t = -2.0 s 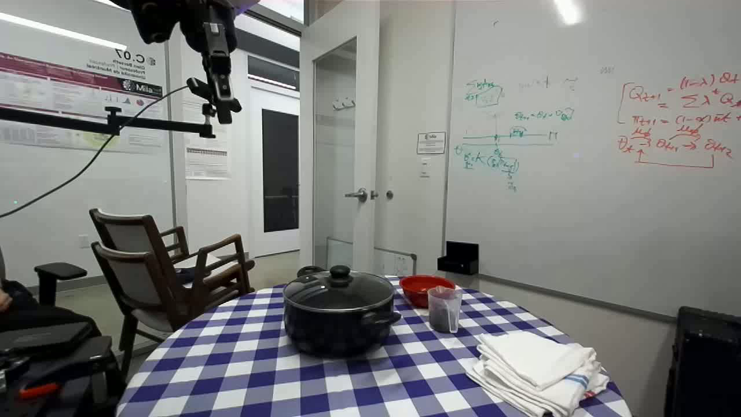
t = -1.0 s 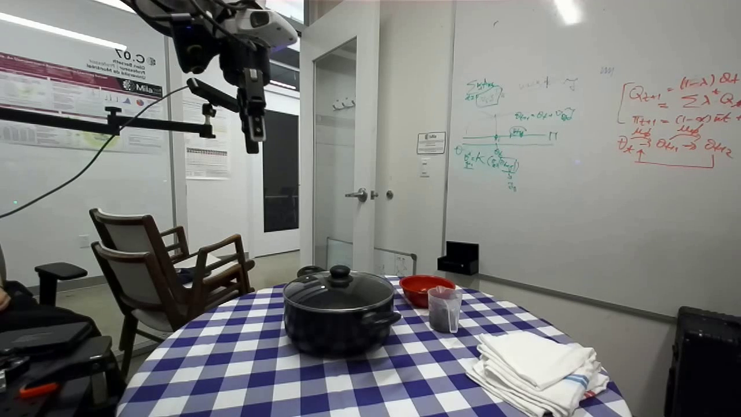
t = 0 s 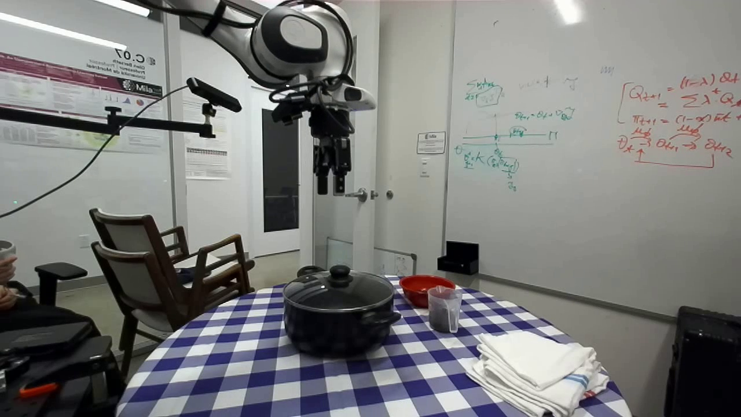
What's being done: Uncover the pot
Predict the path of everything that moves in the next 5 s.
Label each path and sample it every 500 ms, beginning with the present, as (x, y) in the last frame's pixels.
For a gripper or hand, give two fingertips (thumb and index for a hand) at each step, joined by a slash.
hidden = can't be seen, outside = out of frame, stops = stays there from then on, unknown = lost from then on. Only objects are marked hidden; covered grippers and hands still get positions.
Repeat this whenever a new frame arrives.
human hand on the left: (3, 255)/(16, 258) (5, 269)/(18, 272) (3, 279)/(13, 286) (3, 284)/(14, 290) (1, 286)/(10, 292) (1, 292)/(9, 300) (1, 297)/(8, 308) (1, 301)/(9, 311) (0, 305)/(5, 315) (0, 305)/(4, 313) outside
human hand on the right: (9, 288)/(17, 294) (34, 285)/(52, 287) stops
gripper: (340, 197)/(324, 196) (345, 217)/(328, 214) (337, 233)/(322, 227) (335, 245)/(322, 236) (339, 252)/(328, 242) (347, 263)/(337, 255) (347, 267)/(340, 259) (345, 271)/(341, 263) (341, 275)/(338, 265) (339, 279)/(337, 269) (338, 280)/(337, 274)

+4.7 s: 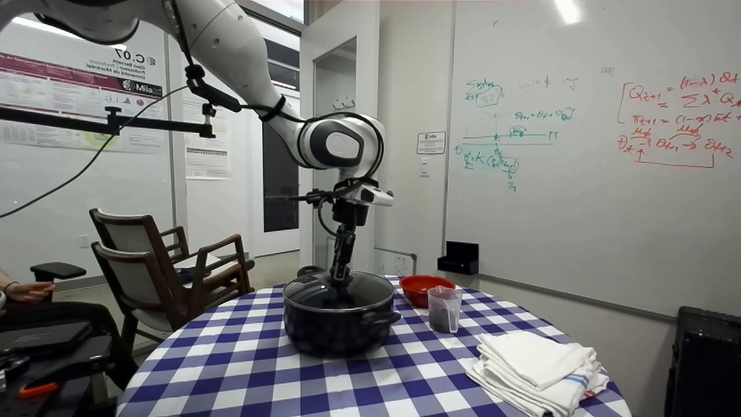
glass pot lid with black knob: (339, 290) (340, 288) (344, 266) (338, 237) (310, 270) (271, 342) (252, 393) (255, 412) (263, 416) stops
gripper: (339, 280)/(336, 272) (338, 280)/(337, 274) (344, 259)/(341, 254) (343, 205)/(337, 204) (295, 260)/(297, 251) (263, 329)/(273, 313) (240, 390)/(256, 370) (252, 407)/(270, 384) outside/(267, 400) outside/(274, 393) outside/(285, 379)

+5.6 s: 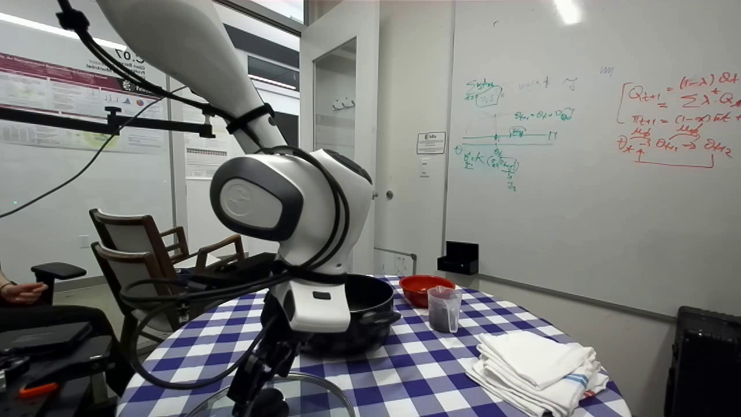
glass pot lid with black knob: (265, 416) (265, 416) (265, 416) (265, 416) (265, 416) (269, 416) (282, 366) (303, 295) (326, 229) (339, 243) (344, 251)
gripper: outside/(278, 380) outside/(273, 380) outside/(277, 387) outside/(274, 394) outside/(268, 401) outside/(272, 397) (267, 358)/(287, 342) (303, 243)/(311, 241) (322, 214)/(321, 214) (336, 227)/(333, 226) (343, 244)/(339, 242)

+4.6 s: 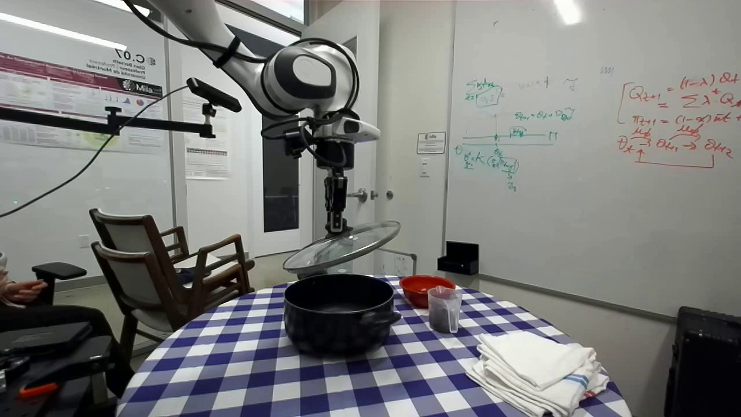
glass pot lid with black knob: (342, 246) (345, 253) (342, 257) (336, 259) (343, 264) (345, 269) (342, 278) stops
human hand on the left: (0, 266)/(7, 273) (2, 266)/(12, 273) (2, 270)/(12, 277) (0, 278)/(9, 285) (1, 279)/(10, 289) (0, 283)/(8, 294) (0, 288)/(3, 299) (0, 288)/(3, 299) (0, 288)/(3, 299) outside outside
gripper: (337, 233)/(334, 231) (343, 243)/(339, 241) (338, 244)/(334, 241) (333, 248)/(329, 243) (339, 254)/(335, 248) (344, 259)/(339, 252) (339, 268)/(335, 260) stops

